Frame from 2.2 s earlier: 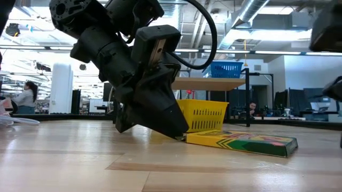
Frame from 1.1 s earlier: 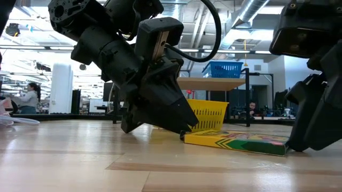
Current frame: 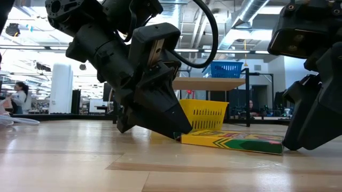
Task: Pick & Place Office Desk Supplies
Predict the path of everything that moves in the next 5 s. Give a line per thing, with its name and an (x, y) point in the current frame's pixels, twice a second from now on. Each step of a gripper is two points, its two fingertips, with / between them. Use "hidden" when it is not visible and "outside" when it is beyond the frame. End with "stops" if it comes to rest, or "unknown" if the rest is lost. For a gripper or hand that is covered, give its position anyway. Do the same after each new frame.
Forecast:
yellow and green crayon box: (236, 141) (236, 141) (234, 139) (234, 137) (235, 106) (207, 69) (187, 85) (196, 79) (186, 89) (186, 97) (183, 108)
robot's left gripper: (167, 162)/(172, 158) (166, 163)/(170, 159) (167, 162)/(167, 162) (182, 144)/(182, 144) (200, 82)/(200, 82) (188, 48)/(188, 48) (180, 59)/(180, 59) (182, 53)/(182, 53) (174, 71)/(174, 71) (163, 86)/(163, 86) (160, 105)/(162, 104)
robot's right gripper: (301, 158)/(289, 157) (301, 158)/(289, 157) (301, 158)/(290, 158) (325, 158)/(308, 156) outside/(340, 137) outside/(331, 132) (337, 131)/(327, 130) (336, 131)/(326, 129) (332, 129)/(322, 127) (331, 129)/(322, 126) (327, 128)/(318, 126)

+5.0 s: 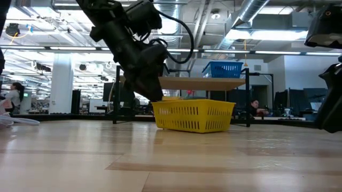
yellow plastic basket: (193, 116) (193, 116) (193, 116) (193, 116) (192, 116) (191, 116) (198, 101) (209, 77) (206, 43) (199, 37) (192, 37)
robot's left gripper: (160, 105)/(162, 104) (162, 100)/(166, 99) (163, 81)/(161, 84) (168, 109)/(163, 116) (170, 106)/(167, 110) (169, 109)/(168, 110) (175, 102)/(175, 102) (189, 76)/(189, 76) (196, 30)/(196, 30) (190, 13)/(190, 13) (181, 25)/(181, 25)
robot's right gripper: (327, 128)/(318, 126) (316, 127)/(308, 125) (306, 127)/(299, 125) (301, 126)/(296, 125) (300, 126)/(296, 126) (303, 127)/(298, 127) (305, 127)/(300, 127) (327, 133)/(321, 131) outside/(335, 129) outside/(336, 126) outside/(341, 125)

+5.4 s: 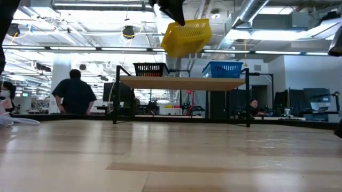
yellow plastic basket: (186, 38) (191, 39) (189, 44) (183, 49) (182, 46) (185, 38) (189, 30) (196, 12) (202, 7) stops
robot's left gripper: (182, 26)/(182, 26) (182, 27)/(182, 27) (179, 33)/(179, 33) (176, 35)/(176, 35) (177, 45)/(178, 45) (181, 32)/(181, 32) (178, 18)/(178, 18) outside outside stops
robot's right gripper: outside/(341, 133) (341, 139)/(334, 136) (339, 136)/(331, 134) (338, 139)/(331, 136) (335, 140)/(328, 137) (328, 137)/(322, 133) (268, 30)/(268, 31) (237, 17)/(237, 20) (219, 13)/(218, 16) (217, 8)/(216, 13) (218, 4)/(216, 8)

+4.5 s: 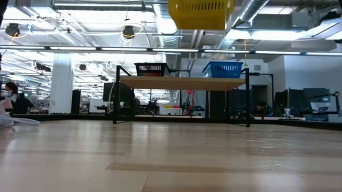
yellow plastic basket: (200, 8) (200, 7) (200, 3) (202, 4) (201, 1) (199, 16) (198, 30) (191, 38) (182, 41) (180, 43) (183, 46)
robot's right gripper: (217, 8)/(216, 13) (218, 4)/(216, 8) (217, 9)/(216, 13) (213, 20)/(212, 24) (213, 21)/(213, 21) (214, 24)/(214, 24) (214, 35)/(214, 35) (206, 48)/(206, 48) (196, 47)/(196, 47) (192, 49)/(192, 49) (193, 50)/(193, 50)

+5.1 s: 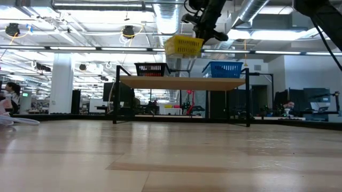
yellow plastic basket: (183, 47) (184, 51) (185, 52) (186, 55) (185, 61) (186, 62) (186, 63) (186, 63) (182, 67) stops
robot's right gripper: (196, 51)/(196, 51) (198, 55)/(198, 55) (199, 55)/(199, 55) (200, 55)/(200, 55) (200, 61)/(200, 61) (201, 64)/(201, 64) (202, 65)/(202, 65) (202, 65)/(202, 65) (198, 70)/(198, 70) (198, 74)/(198, 74) (197, 74)/(200, 74)

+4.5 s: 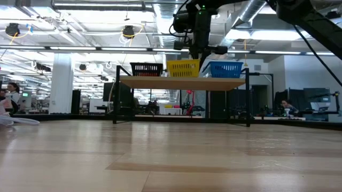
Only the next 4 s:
robot's left gripper: outside outside outside outside outside outside (58, 14)/(58, 14) (41, 54)/(40, 54) (52, 51)/(52, 51)
robot's right gripper: (198, 74)/(198, 74) (197, 74)/(200, 74) (193, 63)/(196, 64) (189, 13)/(191, 15) outside outside (278, 13)/(274, 18) (285, 32)/(281, 36) (277, 48)/(274, 52)

